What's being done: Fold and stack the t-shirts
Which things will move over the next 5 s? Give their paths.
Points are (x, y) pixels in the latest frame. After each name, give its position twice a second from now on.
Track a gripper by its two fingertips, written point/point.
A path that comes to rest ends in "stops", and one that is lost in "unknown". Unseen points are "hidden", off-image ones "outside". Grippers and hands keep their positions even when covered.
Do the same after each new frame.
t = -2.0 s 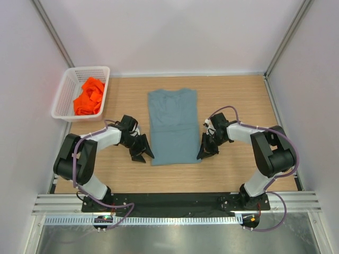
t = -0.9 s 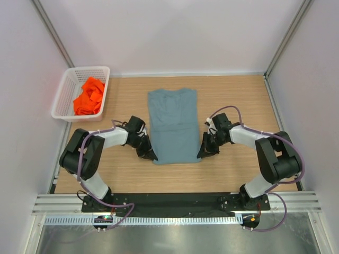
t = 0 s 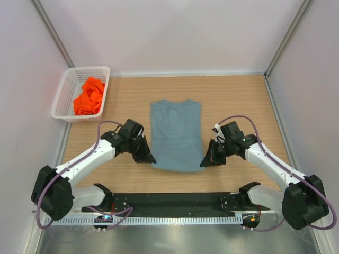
blue-grey t-shirt: (177, 135) (176, 123) (175, 120) (174, 118) (174, 115) (174, 115) (174, 116) (174, 122) (177, 139) stops
robot's left gripper: (155, 161)/(155, 161) (153, 133)/(153, 133) (157, 113)/(157, 113) (160, 103)/(160, 103) (160, 100)/(162, 99) (145, 99)/(153, 93) (151, 118)/(158, 115) (156, 135)/(156, 135) (148, 134)/(156, 132) (154, 125)/(160, 124) (160, 121)/(160, 121)
robot's right gripper: (201, 165)/(202, 165) (197, 140)/(197, 140) (196, 120)/(196, 120) (195, 111)/(195, 112) (194, 108)/(194, 108) (201, 95)/(210, 101) (188, 128)/(198, 132) (194, 140)/(195, 140) (197, 132)/(207, 135) (196, 123)/(203, 124) (198, 124)/(198, 124)

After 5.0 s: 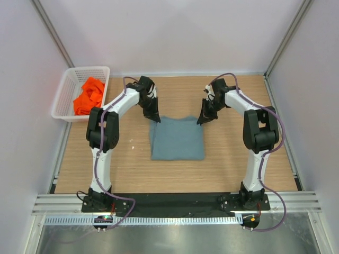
blue-grey t-shirt: (177, 139) (173, 132) (168, 127) (168, 127) (168, 127) (168, 127) (168, 127) (168, 127) (166, 128) (186, 121) (227, 99)
robot's left gripper: (160, 121)/(160, 121) (154, 112)/(154, 112) (143, 115)/(146, 114) (146, 108)/(148, 107) (156, 127)/(157, 126) (154, 129)/(155, 129) (146, 118)/(152, 116) (136, 134)/(143, 132) (134, 141)/(141, 138) (134, 148)/(140, 145) (135, 152)/(142, 149)
robot's right gripper: (198, 123)/(198, 123) (196, 115)/(196, 115) (189, 108)/(194, 110) (180, 102)/(182, 103) (172, 112)/(172, 112) (181, 100)/(181, 101) (187, 95)/(194, 98) (186, 110)/(192, 110) (180, 116)/(181, 116) (202, 109)/(203, 109) (244, 83)/(244, 82)

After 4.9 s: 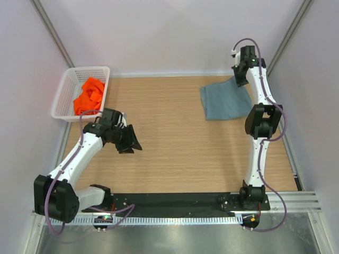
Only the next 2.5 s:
blue-grey t-shirt: (226, 100) (237, 95) (241, 91) (247, 89) stops
robot's left gripper: (135, 152)/(141, 149) (136, 153)/(142, 150) (136, 152)/(142, 150) (136, 151)/(143, 149) (138, 147)/(144, 144) (140, 150)/(147, 144)
robot's right gripper: (240, 84)/(240, 84) (253, 81)/(253, 81) (258, 77)/(259, 77) (258, 77)/(269, 74) (258, 65)/(276, 64) (181, 104)/(197, 105)

